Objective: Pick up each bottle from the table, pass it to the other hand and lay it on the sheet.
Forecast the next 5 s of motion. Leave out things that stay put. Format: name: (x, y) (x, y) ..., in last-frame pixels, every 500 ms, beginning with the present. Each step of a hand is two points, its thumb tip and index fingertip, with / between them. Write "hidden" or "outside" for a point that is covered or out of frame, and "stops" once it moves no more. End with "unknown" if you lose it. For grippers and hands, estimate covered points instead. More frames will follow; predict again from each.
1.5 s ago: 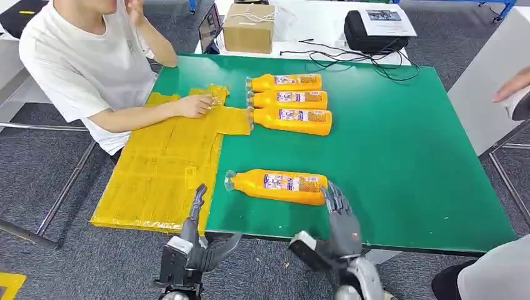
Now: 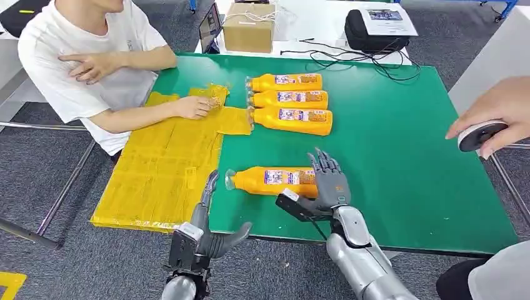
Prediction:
orange detergent bottle: (280, 181) (279, 180) (279, 179) (277, 175) (259, 180) (229, 192) (199, 205) (193, 205) (183, 210) (172, 213) (164, 200)
white and black handheld device: (482, 135) (481, 141) (486, 135) (511, 105) hidden hidden hidden hidden hidden hidden hidden
left robot hand: (249, 224)/(216, 172) (256, 222)/(227, 169) (262, 225)/(232, 170) (254, 226)/(226, 177) (245, 228)/(220, 181) (241, 231)/(218, 180) (237, 235)/(215, 179) (236, 229)/(212, 174) (229, 232)/(209, 185) (219, 233)/(205, 196) (210, 219)/(197, 187)
right robot hand: (296, 199)/(310, 153) (295, 194)/(307, 157) (295, 192)/(305, 164) (293, 202)/(304, 173) (277, 218)/(286, 181) (254, 232)/(256, 188) (232, 246)/(225, 196) (229, 245)/(221, 194) (223, 249)/(215, 198) (218, 257)/(214, 204) (216, 274)/(227, 215)
left hand of seated person: (205, 98)/(213, 103) (206, 98)/(216, 103) (193, 88)/(208, 94) (186, 81)/(205, 89) (187, 80)/(206, 90) (186, 80)/(206, 90) (185, 80)/(206, 89) (186, 80)/(205, 90) (172, 80)/(191, 93) (161, 79)/(179, 94) (180, 81)/(192, 91)
right hand of seated person: (59, 57)/(70, 74) (76, 55)/(79, 70) (150, 71)/(157, 80) (195, 82)/(205, 86) (196, 83)/(206, 87) (197, 82)/(207, 87) (197, 82)/(207, 86) (197, 82)/(206, 88) (185, 84)/(193, 91) (161, 91)/(165, 96) (122, 104)/(115, 110)
hand of standing person: (482, 155)/(447, 138) (481, 160)/(454, 142) (488, 144)/(460, 137) (512, 122)/(488, 106) outside outside outside outside outside outside outside

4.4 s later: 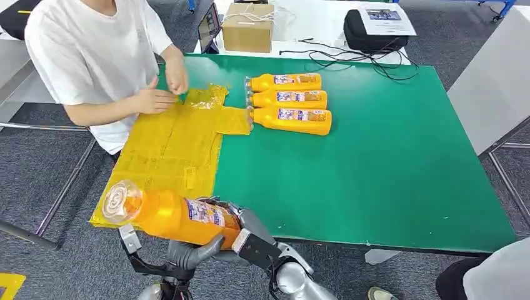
orange detergent bottle: (174, 216) (166, 203) (170, 189) (200, 179) (189, 173) (189, 170) (191, 169) (191, 169) (180, 128) (174, 109) (174, 108)
orange detergent bottle: (292, 120) (292, 120) (292, 120) (292, 120) (293, 120) (297, 129) (300, 182) (300, 195) (300, 197) (305, 187) (307, 183)
white and black handheld device: hidden hidden (513, 199) (489, 190) (486, 176) (523, 133) hidden hidden (521, 65) (514, 84) (507, 87)
left robot hand: (222, 236)/(207, 199) (212, 223)/(199, 189) (204, 204)/(174, 175) (188, 200)/(175, 159) (182, 187)/(169, 159) (186, 181)/(174, 151) (201, 173)/(190, 125) (170, 124)/(128, 71) (151, 120)/(92, 69) (195, 173)/(149, 125) (217, 193)/(180, 146)
right robot hand: (219, 253)/(211, 201) (216, 270)/(224, 212) (233, 268)/(240, 210) (253, 253)/(251, 202) (259, 242)/(257, 199) (260, 239)/(257, 196) (256, 238)/(256, 197) (252, 241)/(259, 197) (252, 241)/(268, 192) (294, 212)/(313, 166) (305, 200)/(322, 158)
left hand of seated person: (157, 78)/(176, 95) (175, 80)/(189, 92) (186, 79)/(195, 87) (184, 73)/(194, 79) (207, 75)/(216, 83) (278, 114)/(291, 121) (281, 159)/(293, 175) (205, 162)/(217, 179) (161, 116)/(173, 129) (131, 96)/(133, 108) (110, 35)/(122, 39)
right hand of seated person: (171, 87)/(178, 93) (132, 101)/(128, 106) (113, 105)/(103, 110) (115, 105)/(102, 111) (133, 115)/(123, 122) (138, 116)/(133, 122) (138, 114)/(133, 121) (136, 112)/(132, 121) outside (136, 108)/(132, 119) (136, 108)/(132, 119)
hand of standing person: outside outside (482, 175)/(468, 203) (493, 155)/(449, 157) (476, 136)/(436, 147) (512, 101)/(484, 104) outside outside (523, 77)/(502, 57) (513, 97)/(490, 78) (500, 101)/(485, 83)

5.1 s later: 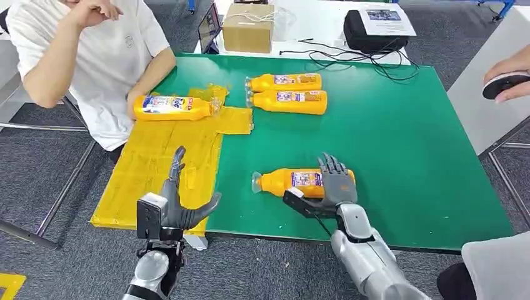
orange detergent bottle: (306, 183) (311, 176) (306, 173) (294, 172) (275, 181) (224, 211) (218, 205) (212, 199) (205, 195) (200, 191) (185, 179)
white and black handheld device: (506, 85) (518, 73) (528, 62) hidden hidden hidden hidden hidden hidden (499, 176) (487, 162)
left robot hand: (219, 194)/(183, 148) (228, 196)/(195, 147) (232, 202)/(202, 155) (235, 219)/(210, 172) (242, 228)/(218, 176) (248, 224)/(219, 172) (239, 214)/(218, 175) (231, 205)/(217, 178) (224, 198)/(201, 176) (224, 195)/(187, 177) (208, 184)/(187, 162)
right robot hand: (303, 199)/(320, 158) (308, 191)/(320, 162) (304, 194)/(317, 166) (289, 201)/(310, 172) (271, 209)/(291, 179) (236, 238)/(238, 197) (230, 238)/(237, 194) (225, 239)/(235, 191) (225, 233)/(241, 177) (238, 234)/(247, 179) (247, 228)/(252, 171)
left hand of seated person: (106, 14)/(123, 14) (94, 22)/(112, 21) (92, 31)/(109, 29) (104, 70)/(116, 72) (117, 118)/(123, 126) (118, 121)/(127, 128) (117, 121)/(126, 128) (116, 121)/(126, 128) (119, 103)/(127, 111) (124, 72)/(128, 82) (214, 74)/(223, 82)
hand of standing person: (497, 100)/(484, 82) (511, 87)/(499, 70) (525, 76)/(512, 61) outside outside outside outside outside outside (493, 138)/(450, 148) (472, 124)/(435, 136)

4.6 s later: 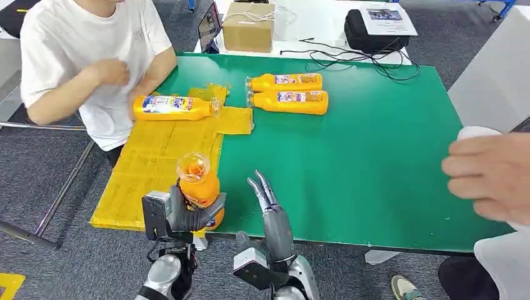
orange detergent bottle: (200, 191) (182, 176) (175, 171) (176, 174) (178, 176) (173, 165) (166, 144) (169, 129) stops
orange detergent bottle: (290, 101) (290, 101) (289, 119) (287, 148) (286, 177) (285, 188) (285, 187) (285, 186) (284, 182) stops
white and black handheld device: (499, 176) (484, 159) hidden hidden hidden hidden (510, 67) (504, 101) (507, 125) (503, 125) (510, 119)
left robot hand: (224, 195)/(184, 177) (205, 181)/(188, 158) (201, 171)/(192, 141) (209, 163)/(195, 127) (216, 156)/(199, 113) (208, 162)/(185, 113) (191, 177)/(158, 122) (240, 216)/(211, 157) (248, 214)/(221, 155) (255, 215)/(232, 154) (254, 219)/(236, 158)
right robot hand: (240, 235)/(248, 179) (249, 226)/(253, 169) (253, 222)/(255, 165) (253, 221)/(255, 166) (253, 219)/(255, 166) (266, 217)/(274, 167) (286, 214)/(306, 167) (322, 203)/(330, 152) (309, 199)/(314, 153) (298, 197)/(304, 160) (300, 195)/(305, 161)
left hand of seated person: (125, 66)/(128, 76) (236, 76)/(247, 83) (264, 75)/(277, 82) (238, 67)/(249, 74) (212, 58)/(221, 66) (177, 84)/(184, 94) (136, 133)/(142, 147) (136, 121)/(147, 132) (108, 133)/(115, 139) (115, 121)/(120, 133) (117, 121)/(122, 132)
right hand of seated person: (136, 109)/(132, 120) (136, 109)/(132, 120) outside outside outside outside (136, 109)/(132, 120) (134, 107)/(129, 117) (131, 110)/(125, 121) (127, 113)/(120, 127) (128, 113)/(122, 127)
hand of standing person: (493, 138)/(450, 148) (467, 120)/(431, 132) outside outside outside outside (514, 80)/(482, 64) (513, 116)/(472, 100) (514, 144)/(473, 124) (507, 146)/(471, 125) (515, 137)/(484, 123)

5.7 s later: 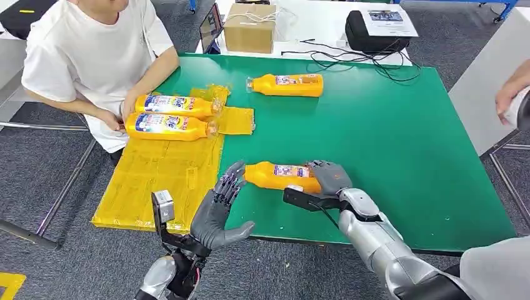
orange detergent bottle: (287, 177) (279, 176) (271, 174) (255, 183) (230, 202) (216, 211) (207, 209) (204, 196) (197, 177) (168, 170) (164, 172)
white and black handheld device: (520, 110) hidden hidden hidden hidden hidden hidden hidden (465, 209) (434, 205) (459, 183)
left robot hand: (253, 224)/(242, 162) (242, 221)/(220, 166) (232, 217)/(199, 169) (235, 221)/(195, 178) (250, 230)/(213, 185) (243, 229)/(221, 184) (232, 222)/(212, 190) (231, 212)/(193, 187) (216, 193)/(179, 165) (178, 189)/(165, 152) (173, 186)/(166, 150)
right robot hand: (301, 191)/(307, 164) (293, 198)/(302, 168) (286, 204)/(296, 172) (270, 220)/(281, 182) (250, 243)/(258, 197) (240, 249)/(249, 203) (236, 244)/(251, 197) (241, 235)/(262, 185) (294, 224)/(315, 163) (305, 230)/(323, 162) (297, 232)/(309, 172)
left hand of seated person: (119, 121)/(124, 131) (119, 121)/(124, 131) (119, 121)/(124, 131) (118, 121)/(124, 131) (118, 121)/(124, 131) (119, 120)/(124, 131) (119, 120)/(124, 131) (119, 121)/(125, 132) (117, 121)/(124, 132) (111, 114)/(116, 124) (169, 100)/(176, 109)
hand of standing person: (527, 124)/(501, 119) outside outside outside outside outside outside outside (465, 180)/(418, 201) (441, 172)/(394, 181) (463, 155)/(423, 157)

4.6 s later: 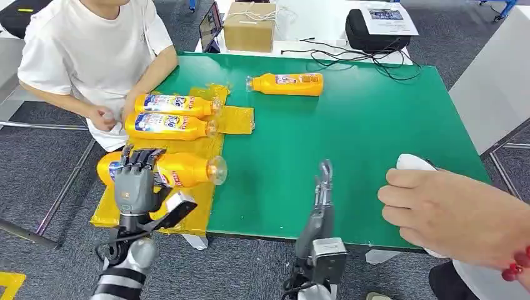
orange detergent bottle: (161, 170) (165, 172) (169, 174) (171, 176) (171, 177) (169, 172) (160, 153) stops
orange detergent bottle: (287, 85) (289, 86) (291, 87) (301, 119) (290, 173) (277, 193) (277, 192) (276, 187) (274, 184) (268, 182) (261, 181)
white and black handheld device: (426, 204) (467, 178) (508, 151) hidden (528, 103) (494, 105) (458, 114) (444, 135) (450, 149) (474, 130) (497, 110)
left robot hand: (169, 189)/(162, 150) (174, 185)/(167, 150) (179, 181)/(172, 150) (190, 182)/(173, 143) (191, 167)/(156, 119) (190, 163)/(145, 113) (208, 196)/(167, 145) (237, 208)/(204, 157) (246, 207)/(217, 157) (245, 205)/(217, 155) (243, 203)/(217, 152)
right robot hand: (305, 232)/(322, 163) (295, 232)/(305, 174) (285, 232)/(288, 184) (281, 237)/(285, 188) (257, 247)/(272, 190) (248, 245)/(274, 191) (280, 230)/(293, 188) (298, 206)/(313, 163) (295, 200)/(306, 162) (288, 204)/(297, 166) (281, 207)/(287, 171)
left hand of seated person: (110, 113)/(114, 122) (183, 97)/(191, 106) (256, 82)/(268, 90) (294, 105)/(306, 115) (277, 151)/(285, 167) (202, 166)/(211, 185) (136, 140)/(139, 154) (108, 122)/(112, 134) (108, 121)/(115, 129) stops
right hand of seated person: (129, 113)/(124, 125) (133, 110)/(128, 122) (137, 107)/(132, 118) (137, 106)/(132, 116) outside (136, 105)/(131, 116) (133, 109)/(126, 118) (123, 122)/(109, 123) (121, 121)/(109, 121) (123, 119)/(113, 122) (124, 116)/(116, 124)
hand of standing person: (436, 170)/(388, 176) (470, 151)/(432, 153) (504, 132)/(477, 129) outside (528, 116)/(521, 106) (502, 129)/(463, 102) (461, 135)/(426, 112) (450, 157)/(413, 138) (456, 172)/(425, 154) (474, 154)/(446, 139) (491, 136)/(468, 124)

